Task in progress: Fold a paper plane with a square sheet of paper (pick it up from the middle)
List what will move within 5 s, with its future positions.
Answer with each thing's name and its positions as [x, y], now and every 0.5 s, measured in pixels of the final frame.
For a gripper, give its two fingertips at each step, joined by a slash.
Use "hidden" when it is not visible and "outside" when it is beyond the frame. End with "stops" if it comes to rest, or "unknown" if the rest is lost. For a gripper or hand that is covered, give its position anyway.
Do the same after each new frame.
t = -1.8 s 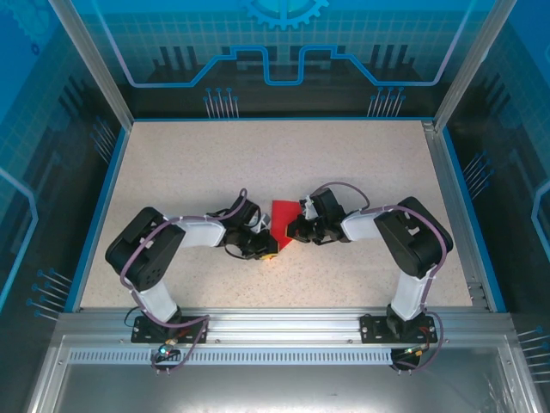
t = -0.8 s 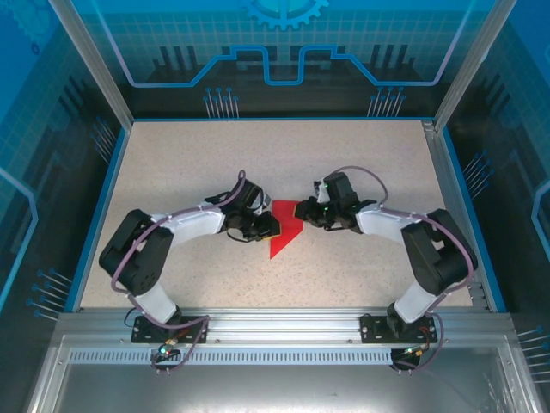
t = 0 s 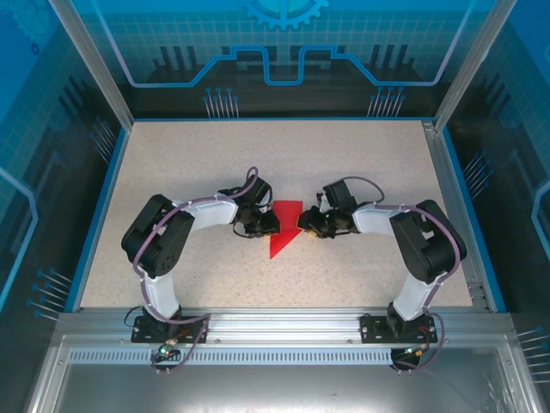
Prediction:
robot's left gripper: [273, 233]/[277, 233] [272, 234]/[277, 233] [272, 224]/[281, 222] [275, 238]/[288, 237] [276, 243]/[292, 245] [271, 243]/[286, 245] [273, 244]/[284, 246] [272, 244]/[283, 246] [275, 246]/[280, 246] [278, 241]/[280, 241] [281, 242]/[282, 242]
robot's right gripper: [298, 226]/[305, 230] [294, 224]/[300, 228] [291, 219]/[297, 223] [292, 211]/[294, 213] [291, 213]/[292, 214] [290, 212]/[291, 213] [290, 212]/[291, 213] [290, 212]/[291, 213] [290, 213]/[291, 213] [292, 208]/[297, 212] [307, 206]/[315, 211]

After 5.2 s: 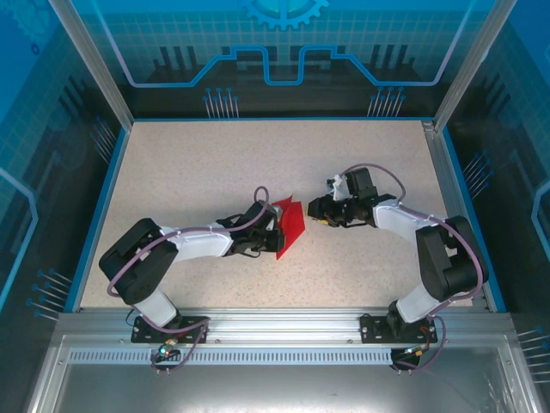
robot's right gripper: [306, 213]/[313, 217] [294, 221]/[294, 222] [285, 227]/[285, 227] [279, 222]/[279, 222] [278, 221]/[278, 221] [277, 222]/[278, 222] [278, 221]/[279, 221] [282, 222]/[283, 223] [276, 224]/[277, 224] stops

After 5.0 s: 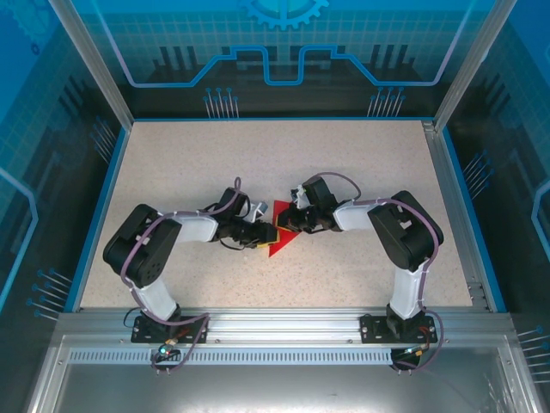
robot's right gripper: [277, 224]/[277, 225] [276, 224]/[277, 225] [276, 224]/[277, 224] [275, 222]/[276, 222] [275, 222]/[276, 222] [275, 222]/[276, 222] [275, 222]/[276, 222] [275, 222]/[276, 222] [278, 218]/[280, 219] [287, 221]/[288, 222] [281, 216]/[282, 217]

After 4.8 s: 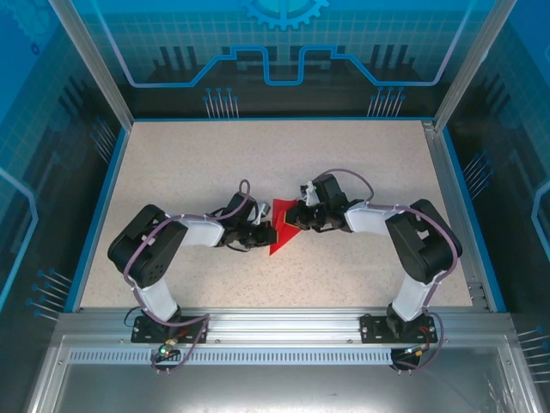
robot's left gripper: [276, 240]/[277, 240] [275, 239]/[275, 239] [274, 239]/[275, 239] [274, 239]/[275, 239] [274, 239]/[275, 239] [274, 240]/[276, 238] [272, 241]/[275, 240] [272, 243]/[272, 243] [270, 246]/[272, 245] [269, 247]/[270, 247] [269, 251]/[270, 251]

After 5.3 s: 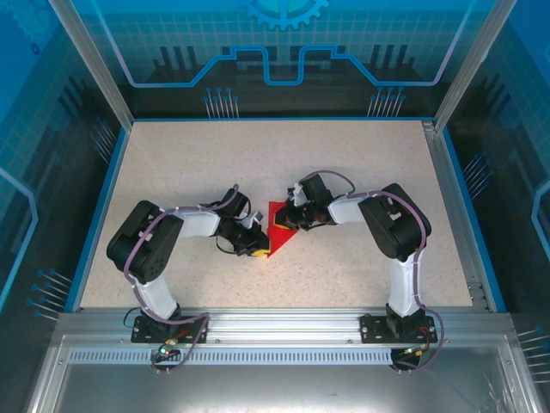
robot's left gripper: [268, 253]/[270, 252] [268, 254]/[268, 254] [262, 252]/[266, 251] [273, 233]/[276, 231] [273, 240]/[276, 238] [270, 244]/[273, 242] [276, 245]/[280, 243] [271, 253]/[274, 251] [261, 254]/[264, 252] [271, 238]/[273, 236] [269, 238]/[270, 238]

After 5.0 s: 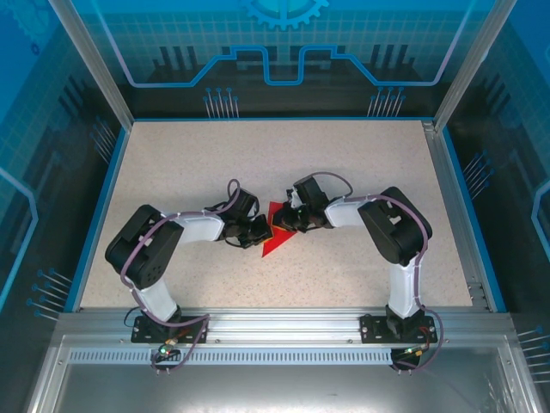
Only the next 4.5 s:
robot's left gripper: [269, 238]/[270, 238] [269, 238]/[269, 238] [269, 238]/[269, 238] [269, 238]/[269, 238] [269, 238]/[269, 238] [269, 238]/[269, 238] [266, 241]/[268, 241] [270, 234]/[273, 232] [269, 244]/[272, 242] [262, 254]/[266, 252]
robot's right gripper: [273, 224]/[274, 224] [274, 217]/[274, 217] [277, 222]/[277, 222] [288, 208]/[288, 208] [303, 190]/[303, 190] [277, 214]/[277, 214] [279, 222]/[279, 222] stops

